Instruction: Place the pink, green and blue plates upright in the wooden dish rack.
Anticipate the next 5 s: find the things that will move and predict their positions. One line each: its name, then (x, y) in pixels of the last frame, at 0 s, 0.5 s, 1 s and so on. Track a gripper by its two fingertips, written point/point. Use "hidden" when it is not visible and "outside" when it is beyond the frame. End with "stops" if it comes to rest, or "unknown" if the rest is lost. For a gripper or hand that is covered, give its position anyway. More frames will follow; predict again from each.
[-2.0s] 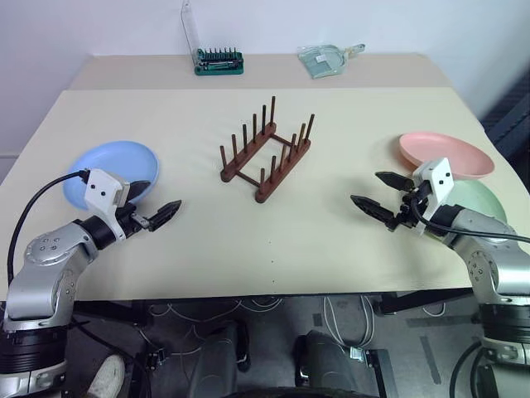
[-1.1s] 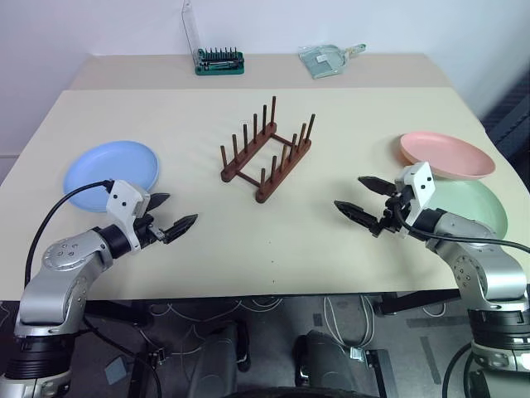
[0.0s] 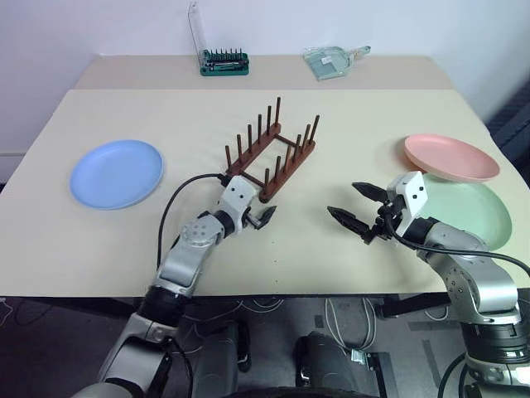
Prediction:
wooden dish rack: (268, 154) (277, 152) (313, 184) (321, 195) (313, 194) (313, 193) (311, 186) (308, 172) stops
left gripper: (247, 190)/(276, 206) (262, 190)/(279, 195) (278, 212)/(286, 224) (275, 213)/(279, 231) (253, 226)/(256, 234) (274, 238)/(274, 239) (272, 222)/(273, 225) (268, 205)/(269, 207) (265, 209)/(266, 212) (268, 219)/(268, 222) (271, 217)/(271, 219)
right gripper: (327, 207)/(352, 184) (328, 208)/(354, 185) (337, 226)/(364, 203) (343, 230)/(372, 208) (359, 235)/(369, 227) (360, 234)/(361, 232) (350, 217)/(352, 215) (344, 203)/(347, 201) (359, 198)/(367, 190) (399, 187)/(416, 171) (428, 175)/(441, 164)

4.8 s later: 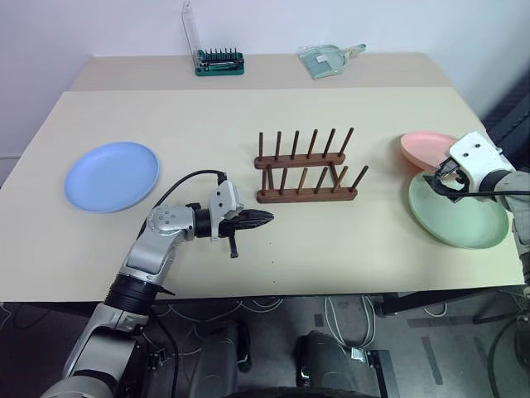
pink plate: (448, 156) (459, 146) (418, 94) (373, 73) (382, 92) (374, 115) (366, 133) (362, 140) stops
green plate: (459, 209) (459, 209) (459, 209) (459, 209) (459, 209) (459, 209) (459, 209) (459, 209) (459, 209) (478, 159) (448, 51)
left gripper: (274, 216)/(274, 218) (267, 219)/(267, 221) (265, 221)/(265, 223) (262, 221)/(262, 223) (263, 210)/(263, 212) (264, 209)/(264, 212) (264, 209)/(264, 212) (265, 211)/(265, 214) (268, 212)/(268, 215) (268, 215)/(268, 217) (267, 217)/(267, 220)
right gripper: (423, 177)/(440, 164) (436, 172)/(442, 163) (405, 126)/(414, 119) (373, 104)/(383, 100) (382, 112)/(392, 109) (375, 126)/(384, 124) (369, 131)/(387, 128) (407, 162)/(441, 149) (422, 211)/(452, 195) (435, 191)/(447, 181) (415, 77)/(429, 71)

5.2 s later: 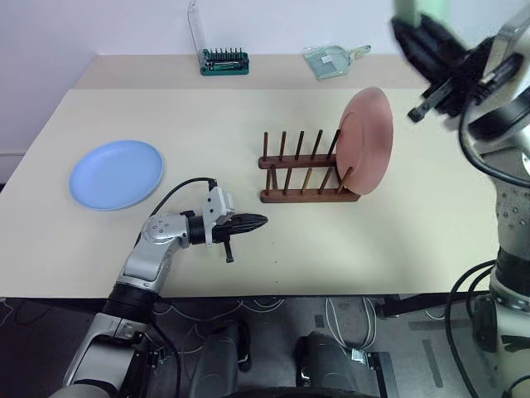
green plate: (421, 2) (343, 73) (324, 114) (322, 129) (320, 141) stops
blue plate: (113, 176) (113, 176) (113, 176) (113, 176) (113, 176) (113, 176) (113, 176) (116, 173) (119, 168) stops
left gripper: (267, 218)/(267, 221) (267, 217)/(267, 220) (267, 218)/(267, 220) (266, 216)/(266, 219) (264, 212)/(264, 216) (257, 192)/(260, 203) (116, 156)/(147, 145) (53, 182)/(81, 168) (56, 206)/(75, 195) (65, 190)/(88, 171) (89, 191)/(100, 182)
right gripper: (393, 18)/(412, 12) (341, 94)/(354, 90) (325, 121)/(335, 120) (323, 126)/(335, 125) (316, 126)/(344, 119) (320, 121)/(355, 81) (262, 167)/(279, 120) (247, 184)/(258, 139) (249, 189)/(260, 147) (246, 196)/(257, 155) (246, 199)/(257, 158)

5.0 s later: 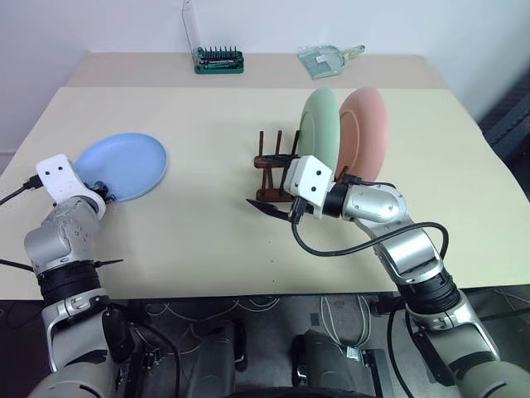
blue plate: (120, 167) (131, 162) (193, 66) (231, 64) (240, 67) (245, 47) (252, 33) (257, 72) (264, 96) (269, 112) (274, 129)
left gripper: (89, 191)/(100, 182) (84, 168)/(87, 164) (132, 57)/(137, 55) (170, 49)/(175, 46) (155, 44)/(174, 31) (88, 62)/(128, 37) (99, 125)/(135, 120) (190, 170)/(219, 192) (202, 180)/(227, 204) (205, 180)/(230, 206) (207, 181)/(232, 207)
right gripper: (246, 199)/(257, 158) (248, 196)/(261, 155) (255, 146)/(268, 99) (243, 146)/(246, 115) (244, 140)/(240, 130) (241, 113)/(243, 104) (240, 76)/(251, 69) (251, 85)/(261, 82) (257, 94)/(266, 92) (261, 99)/(270, 99) (265, 105)/(274, 105)

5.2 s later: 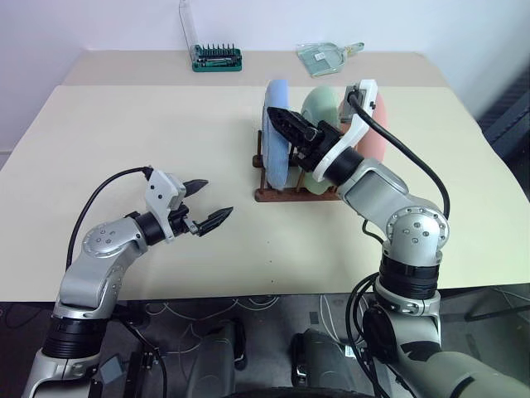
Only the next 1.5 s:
right gripper: (267, 108)/(276, 108) (306, 139)/(334, 131) (363, 180)/(397, 159) (397, 216)/(434, 189)

